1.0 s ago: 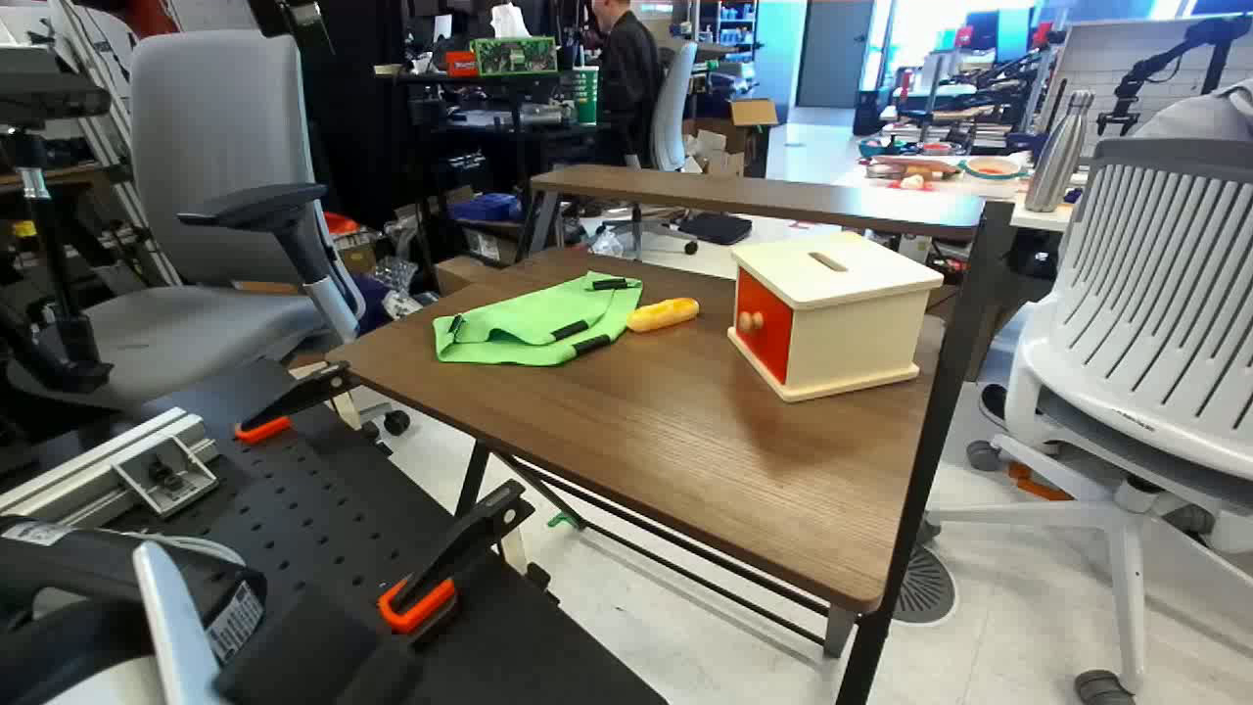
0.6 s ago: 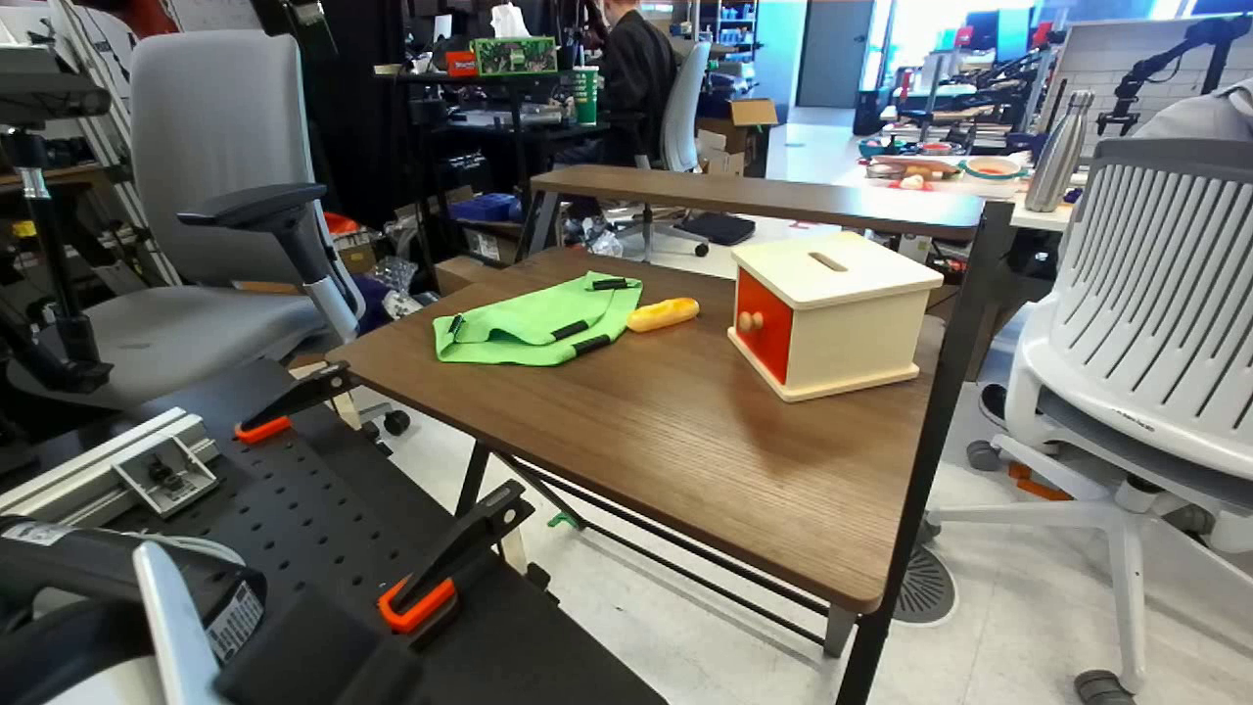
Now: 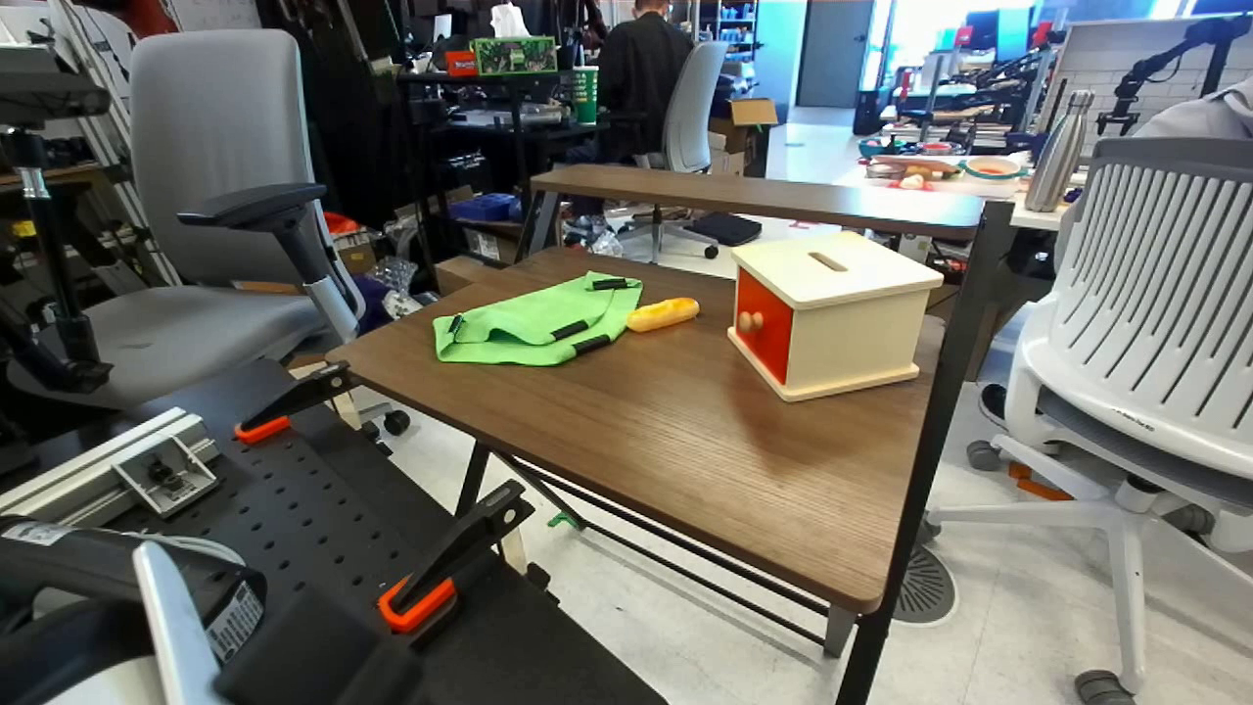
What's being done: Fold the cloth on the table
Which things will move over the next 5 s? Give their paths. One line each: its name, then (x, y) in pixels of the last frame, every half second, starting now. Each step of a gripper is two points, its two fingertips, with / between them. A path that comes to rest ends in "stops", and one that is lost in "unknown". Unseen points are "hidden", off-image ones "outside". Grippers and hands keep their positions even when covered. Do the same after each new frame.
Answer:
green cloth: (536, 321) (536, 321) (536, 321) (536, 321) (536, 321) (532, 322) (512, 324) (476, 315) (461, 288) (486, 283) (516, 302)
gripper: (387, 99)/(343, 74) (390, 218)/(330, 195) (442, 301)/(372, 293) (467, 331)/(399, 325) (454, 346)/(389, 342) (446, 342)/(416, 342) (410, 342)/(409, 342) (384, 289)/(382, 289) (417, 203)/(415, 203) (497, 209)/(496, 209) (559, 277)/(558, 277)

